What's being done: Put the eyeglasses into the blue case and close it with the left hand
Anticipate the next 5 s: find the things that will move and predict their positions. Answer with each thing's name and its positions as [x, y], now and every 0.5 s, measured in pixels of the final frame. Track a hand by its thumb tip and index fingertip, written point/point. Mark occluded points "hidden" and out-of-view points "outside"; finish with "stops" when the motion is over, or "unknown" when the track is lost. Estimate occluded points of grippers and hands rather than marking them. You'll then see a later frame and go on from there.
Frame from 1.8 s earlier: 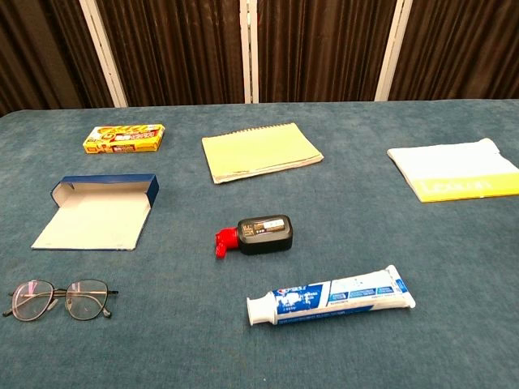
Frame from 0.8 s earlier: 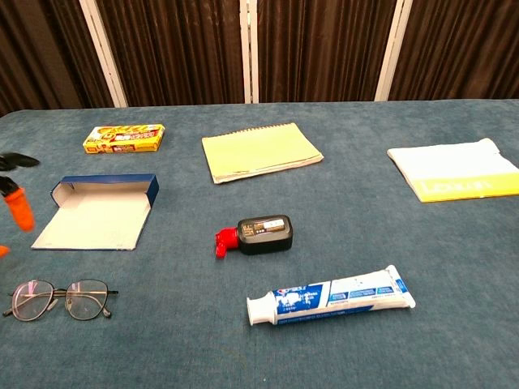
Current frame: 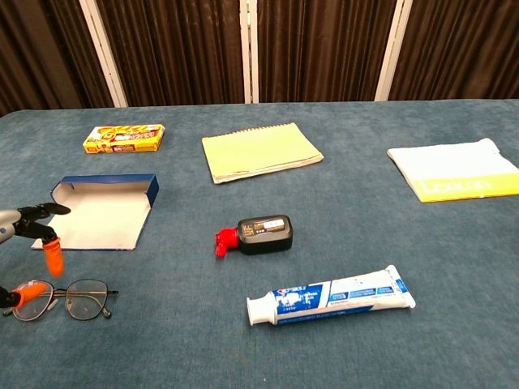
wire-rimmed eyeglasses: [60, 300] [60, 300] [60, 299] [58, 287] [73, 215] [90, 192] [100, 199] [105, 206] [108, 206] [110, 198] [111, 196]
left robot hand: [45, 286]/[57, 274] [60, 293]/[71, 283] [61, 297]/[69, 288] [61, 285]/[62, 279] [73, 212]/[73, 207] [90, 189]/[90, 186] [103, 196]/[116, 153] [99, 202]/[116, 134] [104, 210]/[125, 138] [113, 196]/[134, 127] [104, 187]/[126, 115]

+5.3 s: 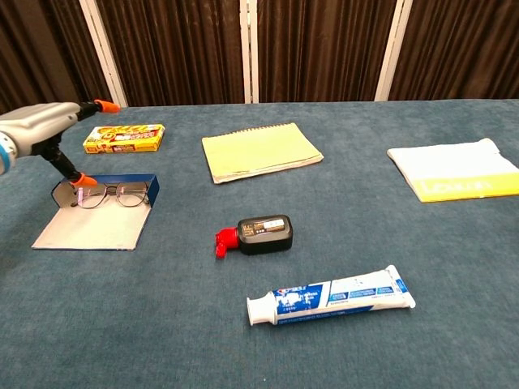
wire-rimmed eyeglasses: [111, 195] [111, 195] [111, 195] [111, 195] [111, 195] [111, 195] [114, 191] [117, 187] [106, 198] [90, 214] [74, 229]
blue glasses case: [98, 211] [98, 211] [98, 211] [98, 211] [98, 211] [98, 211] [104, 203] [111, 193] [101, 202] [86, 215] [71, 228]
left robot hand: [96, 183]/[118, 109] [59, 221]/[82, 178] [67, 240]/[86, 206] [83, 252]/[101, 222] [89, 254]/[105, 224] [87, 252]/[99, 227] [83, 235]/[96, 220] [83, 215]/[96, 212] [77, 208]/[87, 203] [64, 205]/[72, 202] [52, 211]/[61, 211]

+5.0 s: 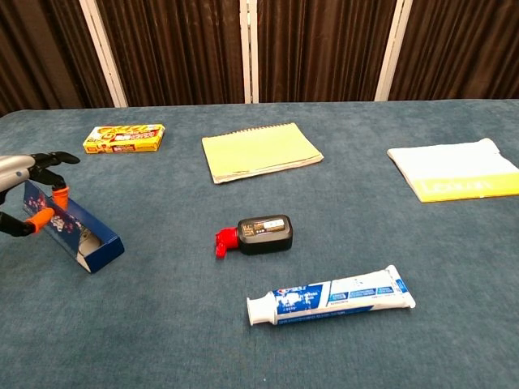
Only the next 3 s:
left robot hand: [52, 211]/[61, 211] [67, 209]/[76, 206] [57, 231]/[96, 151] [46, 246]/[98, 170] [60, 255]/[104, 201] [64, 254]/[90, 220] [35, 224]/[84, 139]

